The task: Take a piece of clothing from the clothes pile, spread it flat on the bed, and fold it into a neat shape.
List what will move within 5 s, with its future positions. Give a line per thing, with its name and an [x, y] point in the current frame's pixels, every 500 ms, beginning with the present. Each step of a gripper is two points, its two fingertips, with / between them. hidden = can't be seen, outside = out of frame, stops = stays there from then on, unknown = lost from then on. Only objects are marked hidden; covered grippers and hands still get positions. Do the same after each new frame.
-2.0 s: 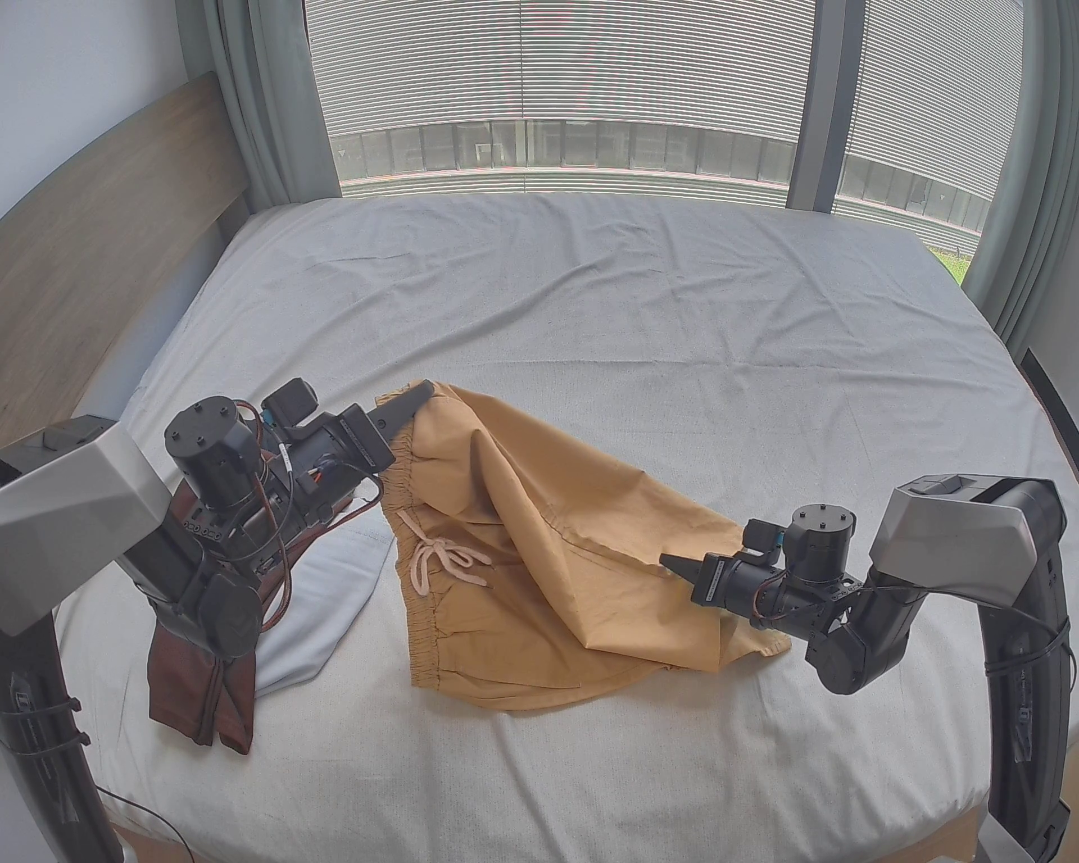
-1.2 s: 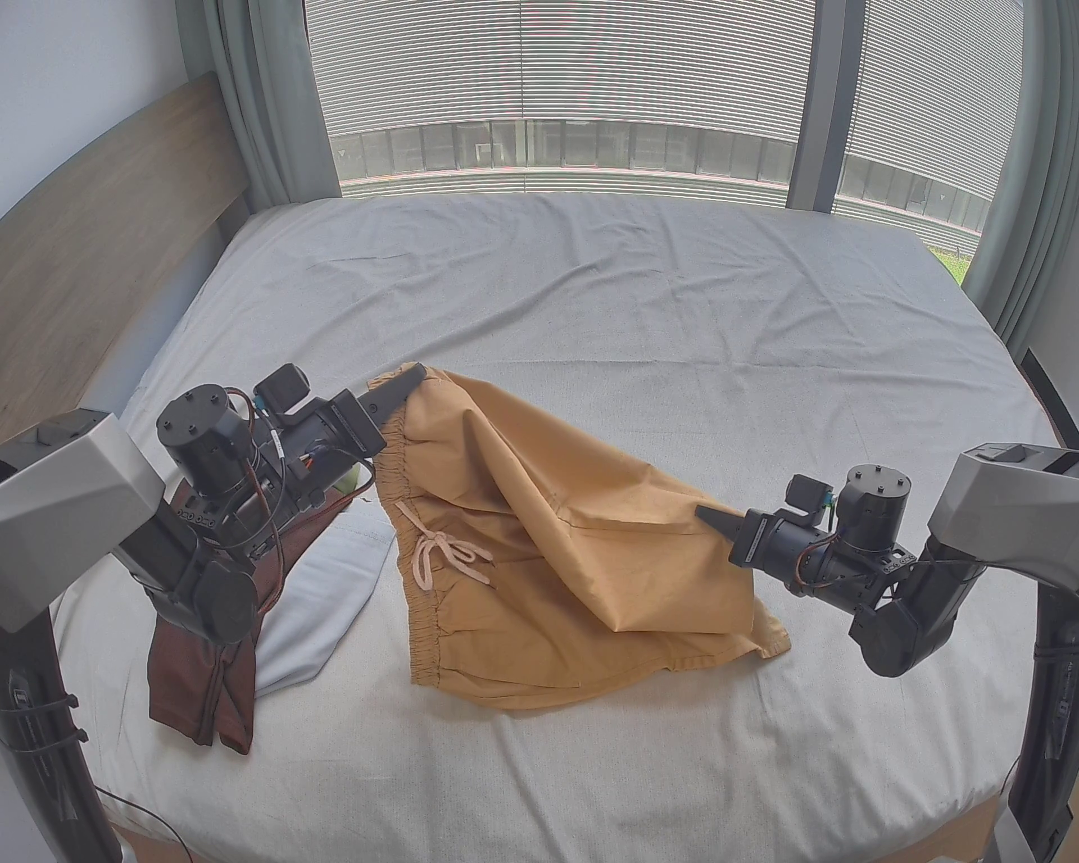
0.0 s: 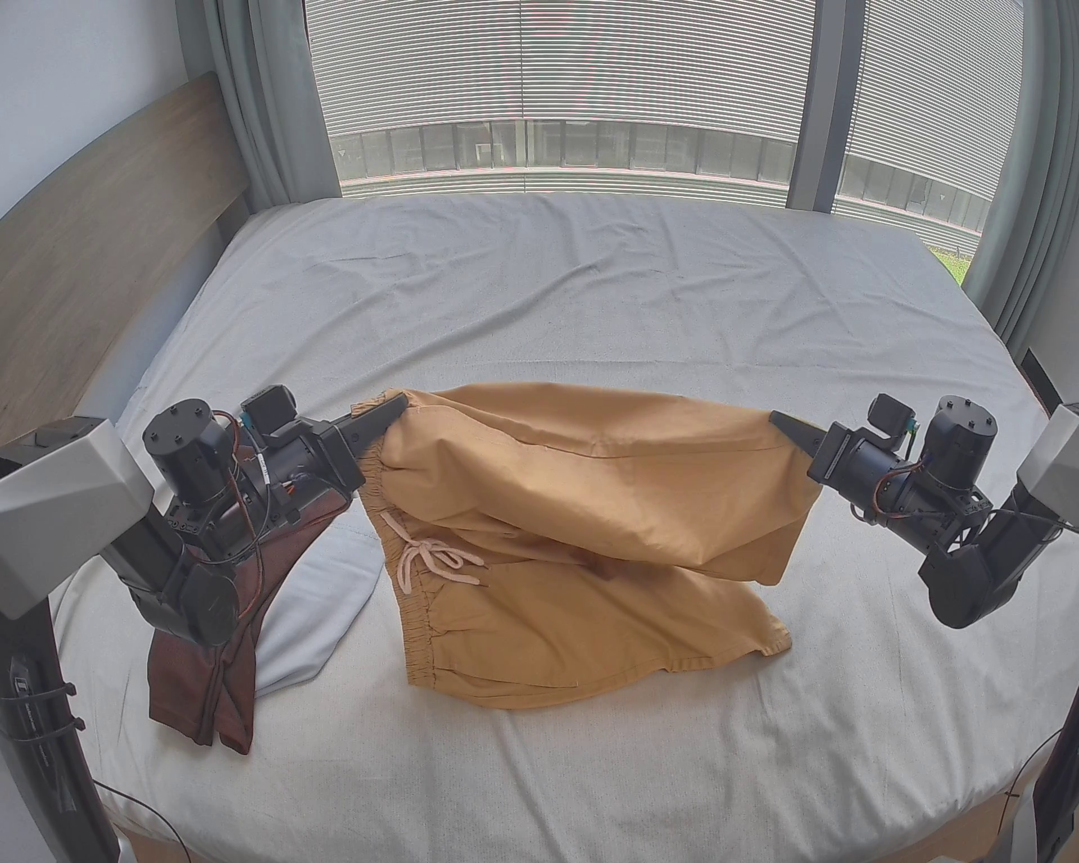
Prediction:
tan drawstring shorts: [570, 539] [573, 531] [575, 525] [577, 520] [577, 516] [574, 513] [572, 509] stops
robot's left gripper: [398, 398]/[400, 398] [387, 403]/[389, 403] [385, 405]/[388, 405] [382, 391]/[385, 391] [367, 376]/[370, 376] [373, 378]/[376, 378] [368, 368]/[372, 368] [378, 356]/[381, 356] stops
robot's right gripper: [775, 412]/[777, 413] [797, 393]/[799, 394] [807, 384]/[808, 385] [810, 370]/[812, 371] [817, 362]/[818, 363] [813, 363]/[815, 364] [793, 355]/[794, 356] [773, 349]/[774, 350] [754, 336]/[756, 337] [743, 344]/[745, 345] [734, 347]/[736, 347]

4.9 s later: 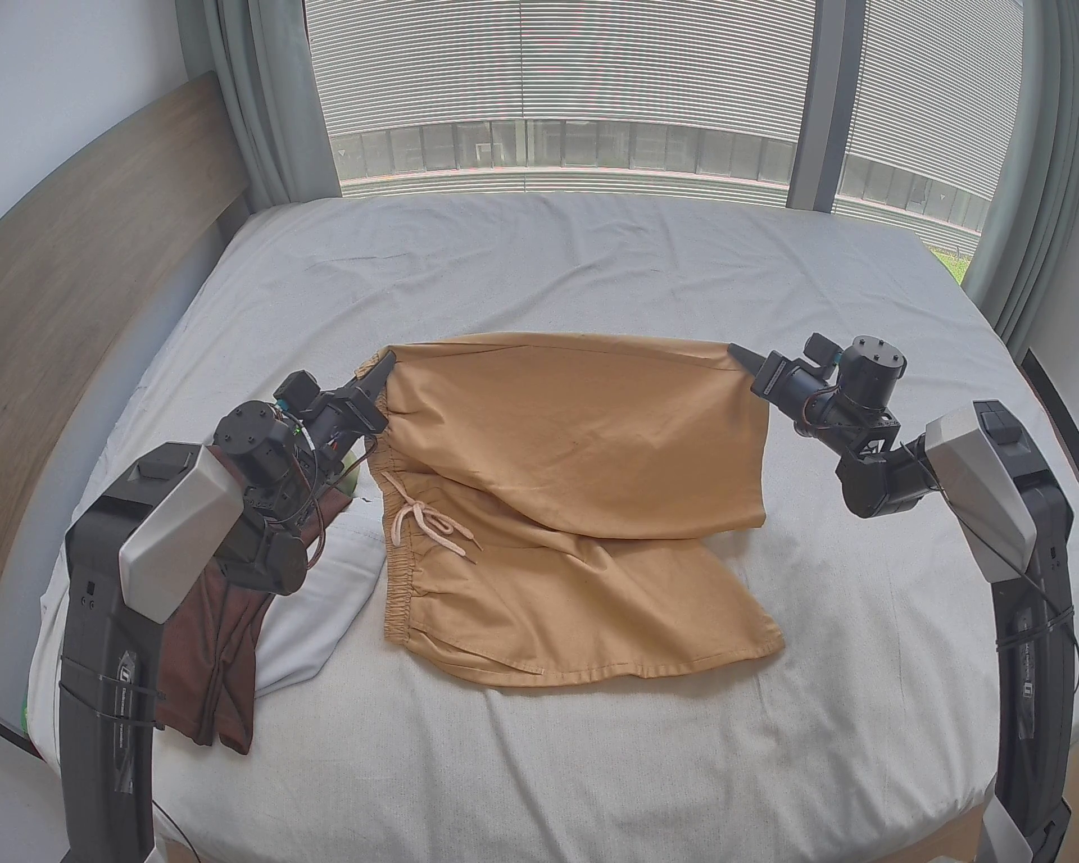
tan drawstring shorts: [566, 504] [560, 514] [554, 536] [556, 541] [558, 545] [558, 546] [558, 546] [558, 546] [558, 546] [556, 546] [549, 546]
robot's left gripper: [384, 356]/[387, 355] [374, 365]/[406, 359] [370, 382]/[414, 368] [360, 423]/[404, 407] [336, 449]/[378, 435] [349, 459]/[393, 448] [353, 467]/[397, 458] [355, 472]/[399, 463] [356, 475]/[401, 466] stops
robot's right gripper: [736, 344]/[738, 345] [726, 347]/[743, 356] [722, 350]/[759, 368] [723, 402]/[762, 414] [724, 466]/[766, 471] [705, 517]/[750, 517] [704, 563]/[750, 560] [717, 572]/[727, 571] [721, 594]/[723, 594] [708, 585]/[710, 584] [648, 599]/[651, 597]

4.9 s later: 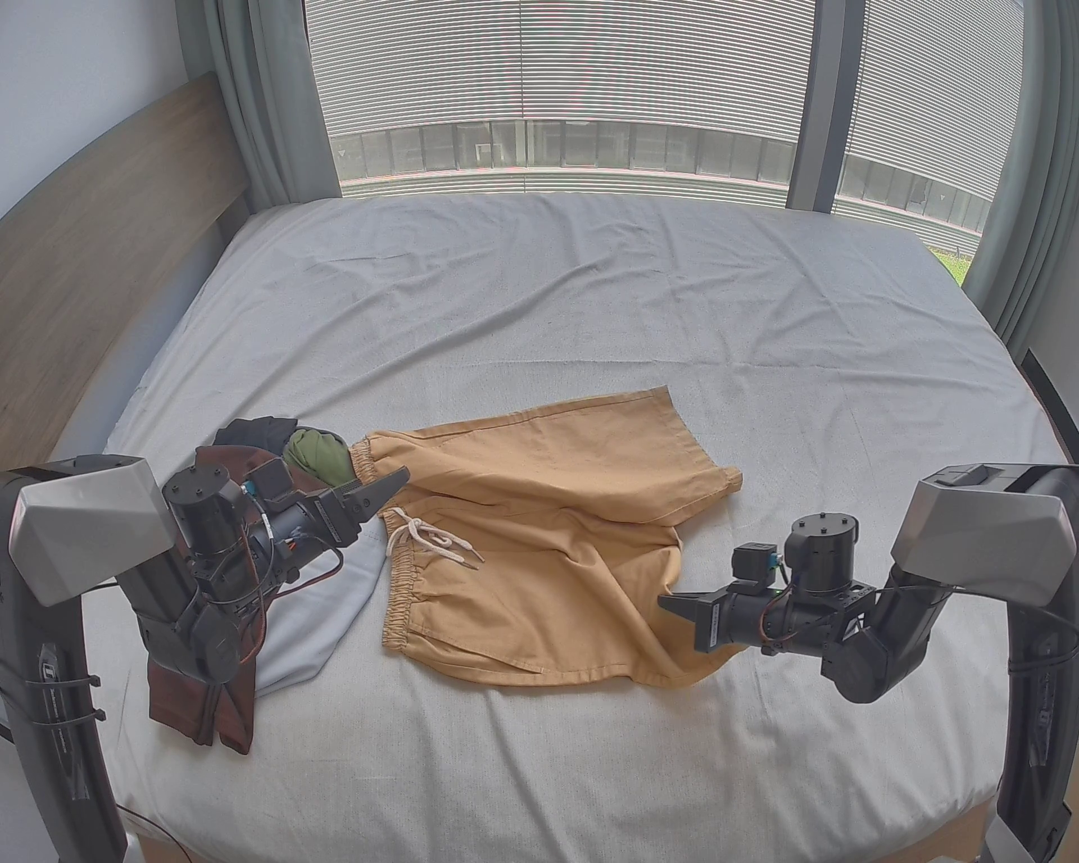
robot's right gripper: [663, 594]/[665, 593] [629, 609]/[633, 608] [587, 641]/[643, 614] [650, 597]/[704, 581] [682, 583]/[734, 575] [687, 628]/[739, 611] [648, 668]/[701, 641] [618, 651]/[673, 625] [655, 582]/[707, 573] [645, 554]/[694, 553] [663, 541]/[670, 541]

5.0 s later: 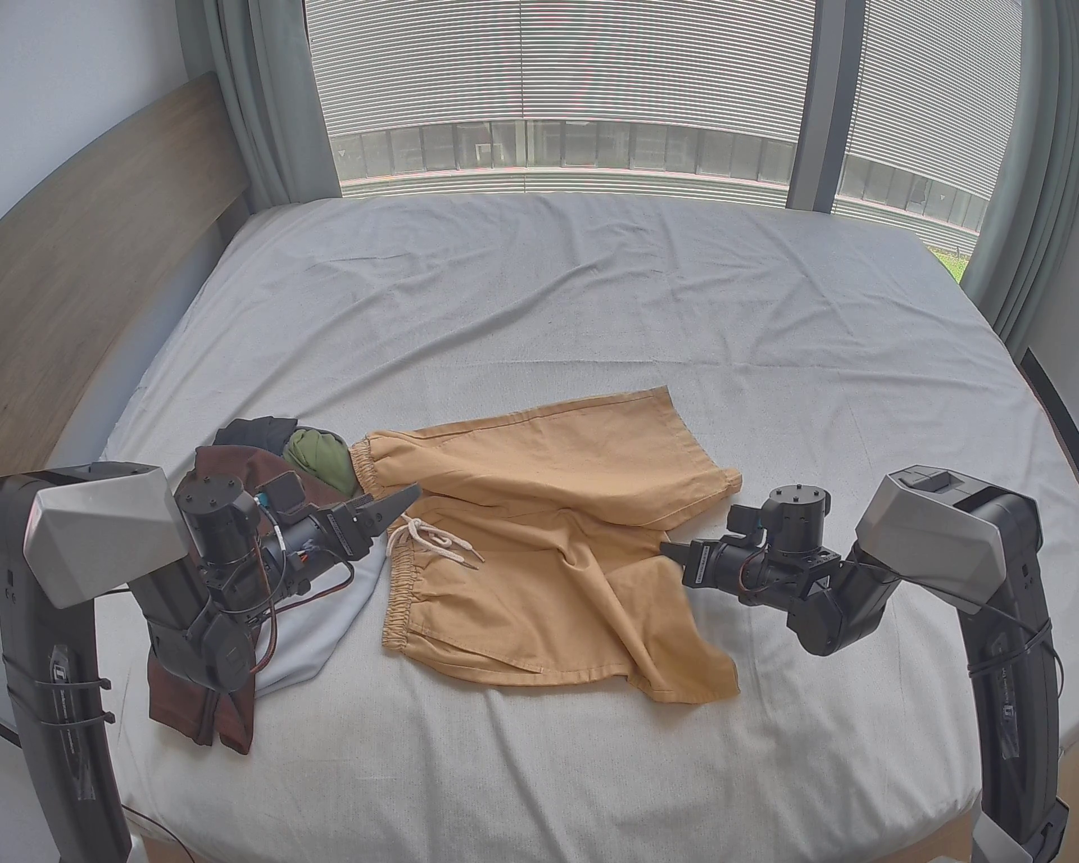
robot's left gripper: [371, 495]/[416, 487] [376, 505]/[423, 502] [386, 523]/[435, 522] [402, 545]/[452, 548] stops
robot's right gripper: [663, 541]/[670, 541] [691, 535]/[693, 535] [717, 518]/[719, 518] [726, 502]/[728, 502] [711, 521]/[739, 519] [702, 576]/[754, 570] [720, 665]/[773, 653] [731, 668]/[755, 663] [732, 626]/[735, 625] [646, 562]/[649, 561] [578, 556]/[581, 556]

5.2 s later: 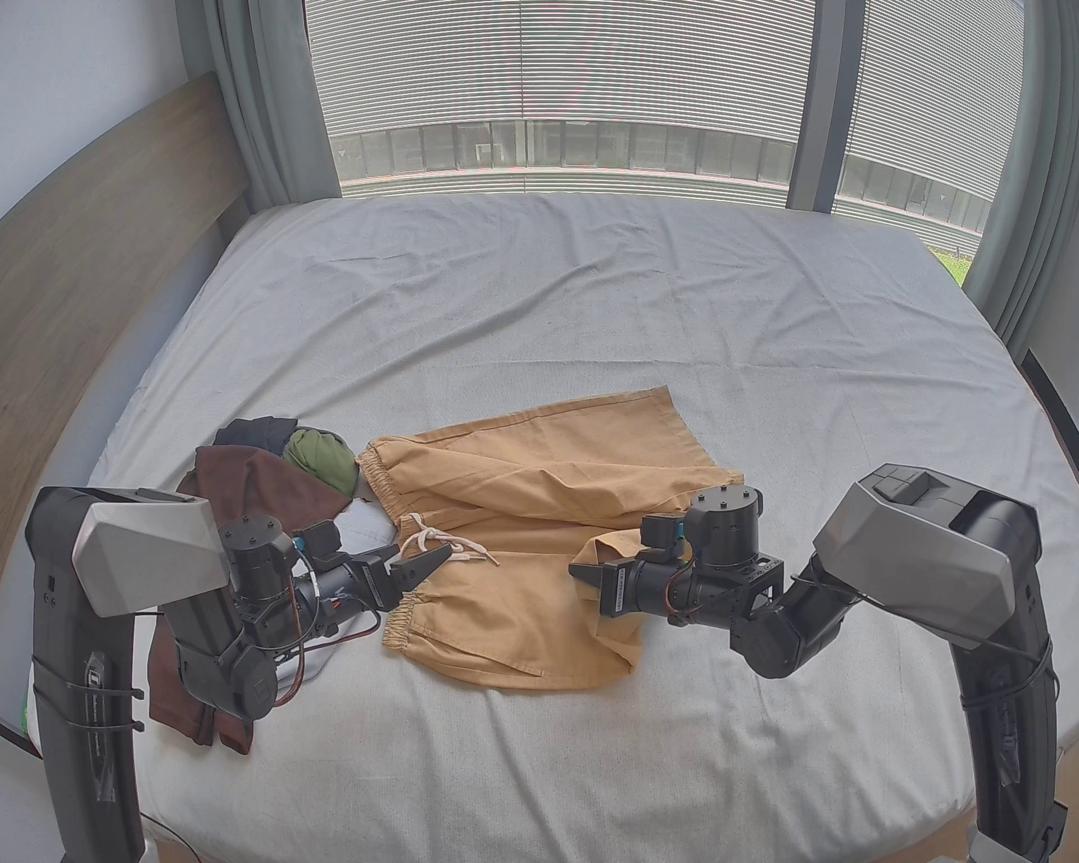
robot's right gripper: [572, 562]/[576, 561] [565, 570]/[623, 561] [686, 559]/[738, 562] [682, 576]/[734, 571] [672, 571]/[716, 565] [683, 570]/[686, 570] [730, 553]/[733, 553] [763, 531]/[765, 531] [762, 536]/[765, 536] [689, 543]/[741, 540] [609, 546]/[663, 564]

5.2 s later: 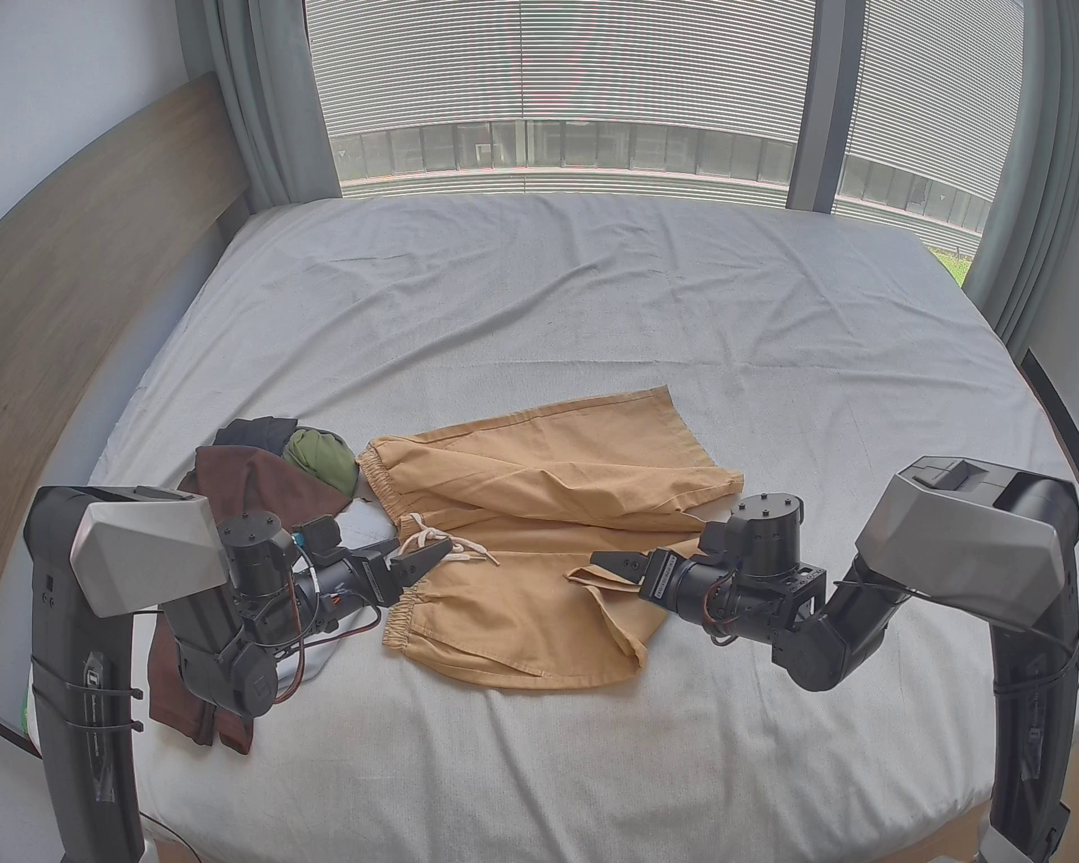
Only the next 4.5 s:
robot's right gripper: [595, 552]/[648, 579] [587, 557]/[636, 593] [583, 555]/[632, 592] [594, 543]/[641, 581] [620, 563]/[622, 565] [656, 569]/[659, 570] [735, 576]/[738, 578] [764, 590]/[766, 592] [762, 578]/[800, 606] [769, 579]/[805, 609]

